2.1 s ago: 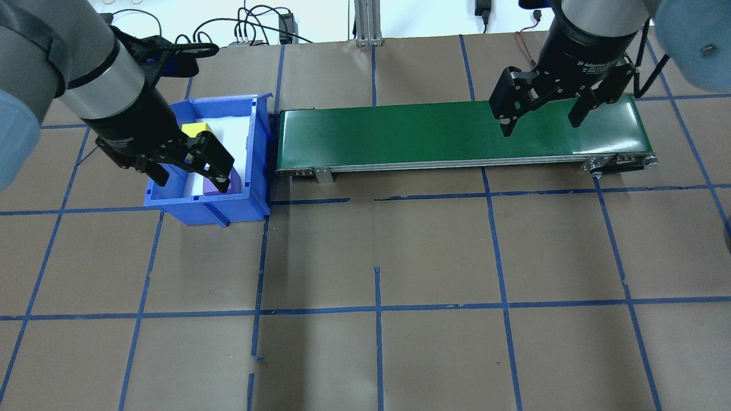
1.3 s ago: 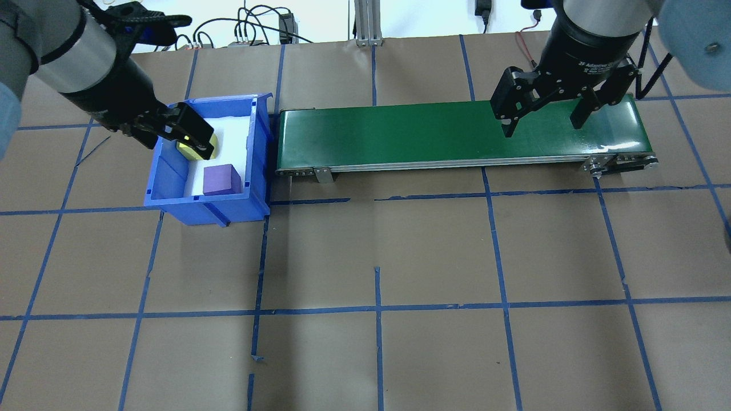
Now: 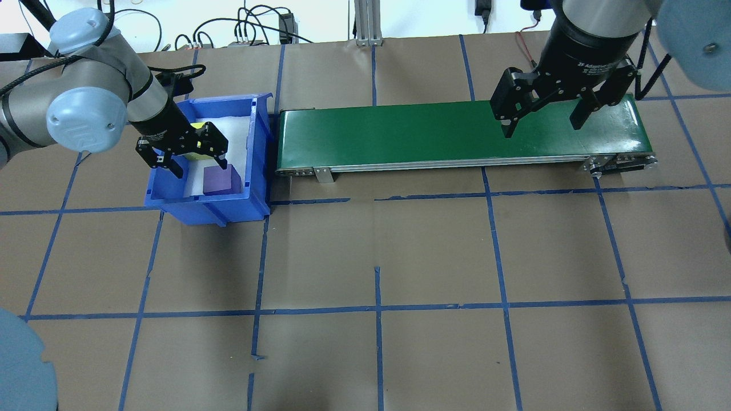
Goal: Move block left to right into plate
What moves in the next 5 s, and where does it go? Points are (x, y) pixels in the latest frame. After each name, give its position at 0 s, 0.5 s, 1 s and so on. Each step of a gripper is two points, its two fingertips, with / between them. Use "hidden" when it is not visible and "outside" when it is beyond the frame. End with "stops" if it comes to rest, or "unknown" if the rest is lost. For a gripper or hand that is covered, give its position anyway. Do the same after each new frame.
purple cube: (222, 180) (222, 180) (222, 181) (219, 172) (232, 131) (273, 108) (324, 122) (340, 138) (352, 136) (372, 134) (389, 133)
robot's left gripper: (181, 173)/(222, 165) (193, 187)/(232, 177) (216, 195)/(231, 191) (213, 176)/(223, 174) (203, 128)/(215, 127) (271, 114)/(285, 113) (303, 127)/(346, 124) (304, 132)/(347, 130) (233, 101)/(275, 106) (187, 97)/(222, 117) (186, 98)/(203, 133)

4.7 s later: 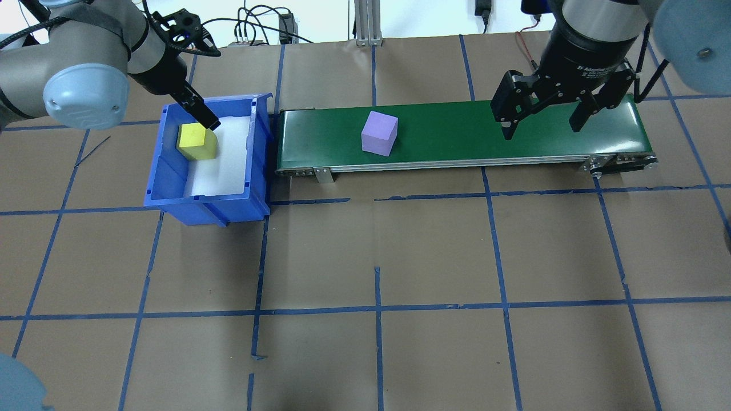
purple cube: (379, 134) (394, 133) (410, 132) (426, 131) (442, 130) (456, 130) (472, 128) (487, 128) (498, 127) (516, 127) (533, 127)
yellow cube: (198, 142) (198, 142) (198, 142) (198, 142) (198, 142) (198, 142) (196, 142) (188, 135) (185, 120) (257, 130) (307, 137)
robot's left gripper: (188, 96)/(215, 124) (187, 101)/(201, 136) (178, 105)/(188, 140) (177, 111)/(186, 144) (186, 111)/(195, 143) (193, 122)/(201, 153) (202, 143)/(205, 151) (190, 128)/(194, 137) (213, 111)/(220, 121) (285, 130)/(293, 139) (312, 128)/(320, 137)
robot's right gripper: (507, 134)/(570, 128) (507, 135)/(570, 129) (507, 136)/(570, 129) (507, 136)/(570, 130) (508, 135)/(571, 129) (541, 122)/(603, 121) (559, 92)/(610, 99) (532, 89)/(573, 100) (516, 97)/(554, 113) (512, 109)/(549, 125) (511, 116)/(548, 132)

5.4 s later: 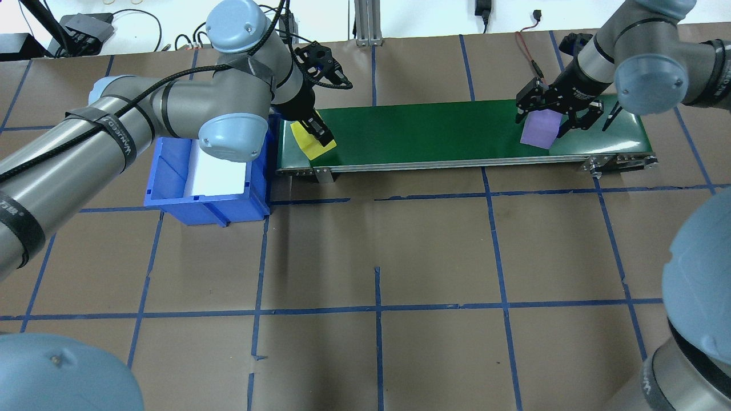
purple cube: (541, 128) (562, 127) (588, 123) (658, 146) (730, 190) hidden hidden hidden hidden hidden hidden
yellow cube: (313, 138) (315, 141) (326, 135) (342, 134) (360, 134) (370, 134) (388, 132) (404, 132) (424, 131) (442, 130) (457, 128)
robot's left gripper: (312, 126)/(325, 140) (300, 110)/(326, 139) (272, 101)/(300, 133) (179, 124)/(216, 153) (157, 156)/(194, 184) (154, 161)/(197, 182) (152, 171)/(209, 169) (155, 165)/(207, 164) (140, 149)/(191, 149) (143, 159)/(195, 153) (130, 166)/(187, 161)
robot's right gripper: (522, 123)/(559, 135) (557, 126)/(565, 127) (598, 120)/(601, 120) (688, 143)/(692, 144) outside outside outside outside (618, 120)/(655, 128) (576, 110)/(609, 114) (560, 108)/(592, 110)

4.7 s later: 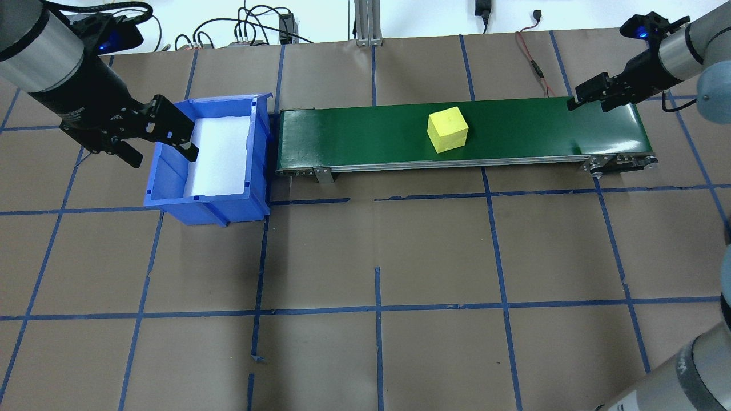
yellow cube: (448, 129) (463, 128) (480, 128) (498, 127) (514, 126) (529, 126) (544, 126) (562, 126) (580, 123) (617, 117) (678, 126)
robot's left gripper: (140, 162)/(193, 157) (131, 167)/(190, 163) (133, 168)/(192, 163) (144, 165)/(205, 162) (152, 163)/(212, 161) stops
robot's right gripper: (568, 107)/(601, 109) (557, 110)/(589, 113) (551, 107)/(581, 114) (545, 105)/(574, 114) (544, 107)/(573, 116) (543, 109)/(571, 118) (542, 111)/(571, 120) (545, 116)/(574, 123) (572, 132)/(583, 133) (605, 124)/(611, 123) (687, 144)/(695, 144)

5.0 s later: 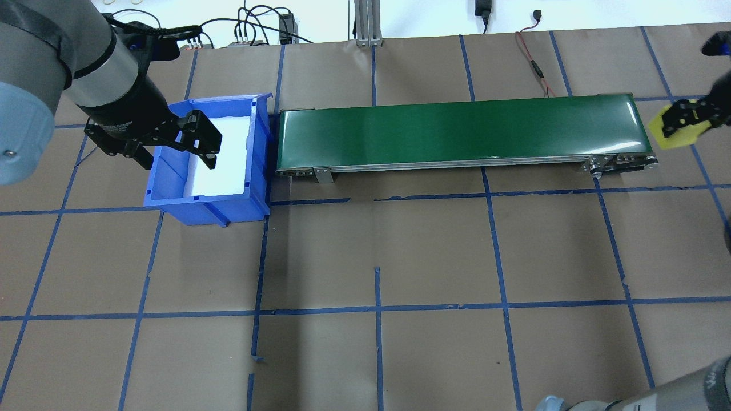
robot's right gripper: (680, 139)/(688, 139) outside outside outside outside (729, 203)/outside (597, 126)/(667, 127) (490, 144)/(556, 147) (487, 139)/(551, 141) (505, 130)/(571, 126) (505, 130)/(571, 125)

